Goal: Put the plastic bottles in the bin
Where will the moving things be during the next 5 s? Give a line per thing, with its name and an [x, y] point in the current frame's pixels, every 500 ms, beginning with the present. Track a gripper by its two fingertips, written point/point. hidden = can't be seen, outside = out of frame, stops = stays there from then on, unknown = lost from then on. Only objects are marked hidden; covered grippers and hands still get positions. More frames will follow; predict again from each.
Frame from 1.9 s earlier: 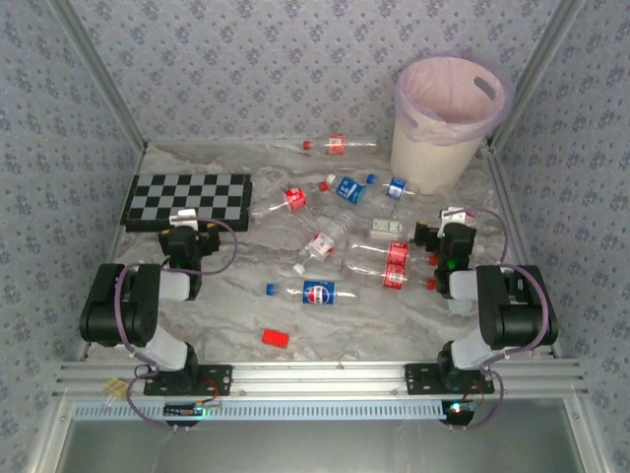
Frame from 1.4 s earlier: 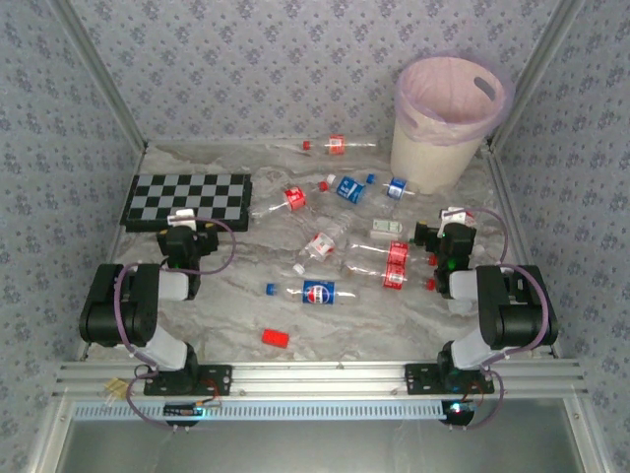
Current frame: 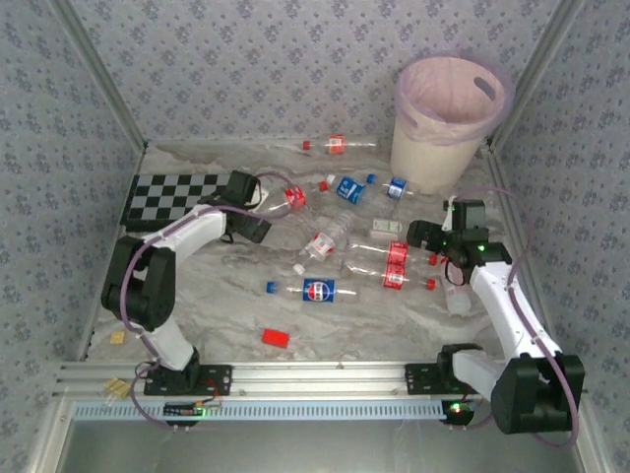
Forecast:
red-label cola bottle: [287, 201] [288, 202] [287, 197] [284, 186] [297, 189] [322, 202] [360, 174] [400, 136] [473, 88] [466, 99] [453, 117]
robot's left gripper: [230, 212]/[259, 229] [251, 200]/[274, 217] [258, 207]/[274, 219] [255, 208]/[268, 214] [296, 228]/[308, 234] [309, 230]/[320, 237] [309, 229]/[325, 238] [300, 221]/[326, 237] [297, 225]/[323, 239] [298, 230]/[324, 244] [299, 232]/[326, 246]
robot's right gripper: [415, 232]/[449, 240] [416, 237]/[451, 246] [421, 232]/[458, 240] [401, 217]/[433, 224] [339, 192]/[367, 196] [327, 190]/[348, 194] [333, 190]/[348, 192] [390, 132]/[406, 134] [502, 71]/[519, 80] [481, 62]/[498, 66] [460, 97]/[477, 99]

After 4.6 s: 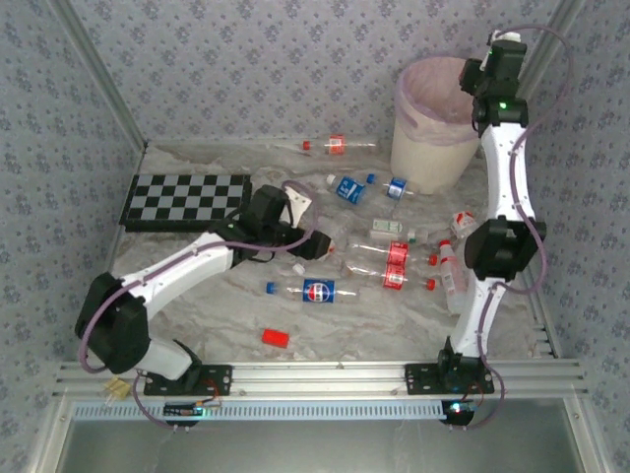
red-label cola bottle: [461, 104] [451, 121] [442, 137] stops
white-capped bottle with red and white label: [325, 241] [325, 241] [325, 241] [325, 241] [326, 240] [326, 239] [331, 233] [336, 227] [341, 221] [407, 130] [464, 51]
robot's left gripper: [300, 229]/[327, 242] [297, 234]/[324, 248] [293, 239]/[320, 255] [295, 248]/[319, 265] [300, 251]/[321, 267] [304, 249]/[318, 260] [311, 231]/[327, 241] [321, 240]/[336, 251] [319, 238]/[340, 255] [305, 233]/[331, 254] [292, 246]/[321, 266]
robot's right gripper: [476, 66]/[492, 70] [457, 96]/[481, 99] [458, 80]/[497, 84] [450, 111]/[494, 118] [421, 198]/[455, 209] [397, 218]/[423, 231] [362, 207]/[383, 217] [354, 194]/[369, 200] [357, 195]/[367, 199] [406, 123]/[422, 125] [479, 29]/[500, 30]

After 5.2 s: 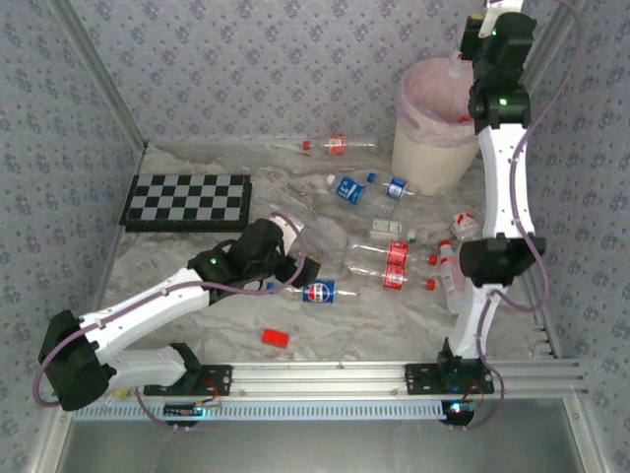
white-capped bottle with red and white label: [470, 39] [448, 106] [448, 118] hidden hidden hidden hidden hidden hidden hidden hidden
large Pepsi bottle: [314, 291] [314, 291] [314, 291] [314, 291] [314, 291] [314, 291] [314, 291] [318, 270] [324, 233] [331, 214] [338, 210]
robot's left gripper: [284, 245]/[315, 263] [251, 255]/[286, 267] [248, 264]/[283, 277] [276, 270]/[296, 301] [289, 273]/[298, 306] [291, 281]/[297, 312] [293, 285]/[297, 309] [292, 283]/[296, 301] [295, 235]/[307, 248] [321, 227]/[334, 232] [326, 232]/[339, 239]
robot's right gripper: [481, 17]/[500, 18] [447, 83]/[461, 83] [439, 88]/[475, 89] [467, 53]/[515, 58] [429, 124]/[473, 126] [414, 149]/[448, 145] [409, 157]/[439, 152] [400, 167]/[425, 158] [388, 185]/[414, 180] [356, 191]/[381, 191] [338, 183]/[358, 181]

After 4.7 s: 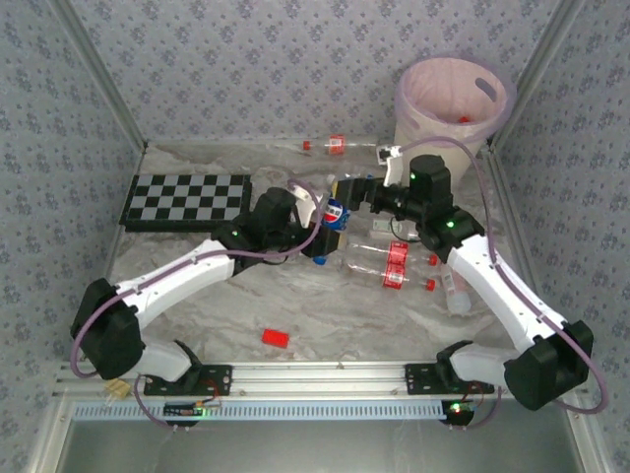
large Pepsi bottle: [335, 216] [340, 206] [377, 163] [450, 90] [469, 81] hidden hidden hidden hidden hidden hidden
robot's left gripper: [326, 231]/[339, 237] [326, 233]/[339, 239] [308, 233]/[335, 247] [299, 238]/[327, 251] [298, 241]/[326, 254] [288, 249]/[317, 262] [291, 252]/[321, 264] [292, 237]/[324, 243] [293, 192]/[315, 173] [306, 157]/[316, 132] [305, 161]/[312, 136]
robot's right gripper: [336, 185]/[361, 183] [341, 183]/[357, 181] [371, 142]/[389, 139] [489, 51]/[514, 56] [469, 53]/[490, 55] [463, 99]/[480, 100] [451, 104]/[485, 107] [458, 76]/[500, 76] [440, 96]/[485, 97] [462, 127]/[506, 137] [469, 135]/[511, 146]

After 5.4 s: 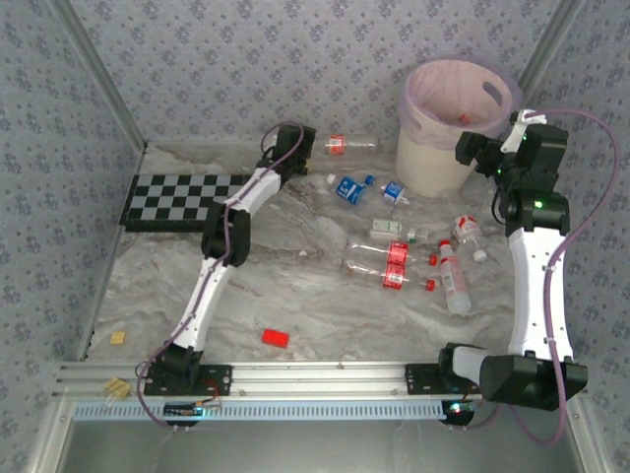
red-label cola bottle: [342, 145] [342, 145] [341, 147] [341, 151] [341, 154] [332, 132] [346, 160] [351, 170] [355, 172] [403, 144] [479, 93]
robot's left gripper: [305, 160]/[310, 135] [305, 158]/[306, 136] [306, 155]/[306, 140] [308, 152]/[307, 145] [305, 156]/[305, 150] [293, 136]/[292, 131] [304, 157]/[302, 152] [308, 171]/[306, 167] [315, 173]/[314, 169] [315, 185]/[313, 161] [275, 190]/[299, 174]
robot's right gripper: [470, 138]/[511, 150] [471, 141]/[511, 154] [472, 141]/[512, 154] [470, 141]/[510, 154] [463, 142]/[502, 153] [412, 181]/[443, 189] [391, 168]/[415, 178] [386, 175]/[407, 191] [390, 168]/[401, 179] [405, 158]/[419, 166] [507, 85]/[535, 96]

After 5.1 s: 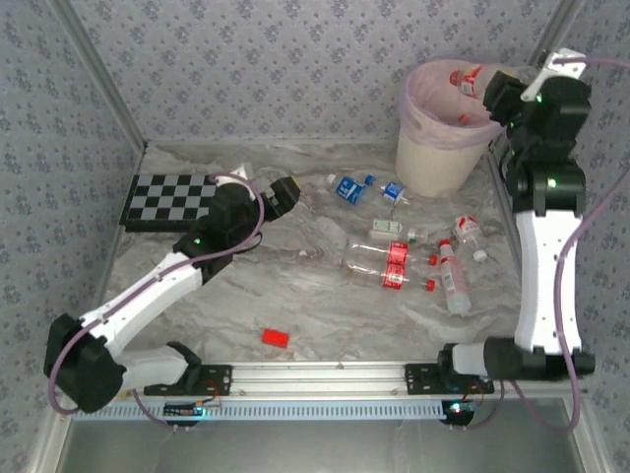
red-label cola bottle: [444, 138] [444, 138] hidden hidden hidden hidden hidden hidden [433, 152] stops
red-label cola bottle: [494, 83] [488, 100] hidden hidden hidden hidden hidden [430, 141] stops
cream bin with pink liner: [454, 126] [454, 126] [454, 121] [452, 123] [446, 136] [443, 144] stops
small blue-capped bottle: [391, 191] [391, 191] [391, 191] [390, 193] [387, 197] [381, 203] stops
white-capped bottle with red and white label: [466, 228] [466, 228] [466, 228] [467, 231] [469, 238] [471, 243] [471, 243] [471, 243] [471, 243] [471, 243] hidden
robot's left gripper: [268, 198]/[294, 183] [239, 232]/[270, 224] [229, 233]/[264, 229] [235, 234]/[269, 231] [242, 235]/[275, 232] [245, 231]/[278, 229] [247, 233]/[281, 230] [256, 238]/[289, 234] [270, 242]/[302, 239] [275, 242]/[306, 240] [276, 241]/[306, 239]
robot's right gripper: [507, 77]/[536, 86] [487, 79]/[515, 81] [463, 93]/[486, 92] [463, 96]/[486, 97] [455, 126]/[479, 125] [440, 145]/[462, 143] [426, 140]/[460, 139] [463, 116]/[512, 119] [457, 226]/[494, 237] [444, 264]/[465, 273] [438, 265]/[452, 271]

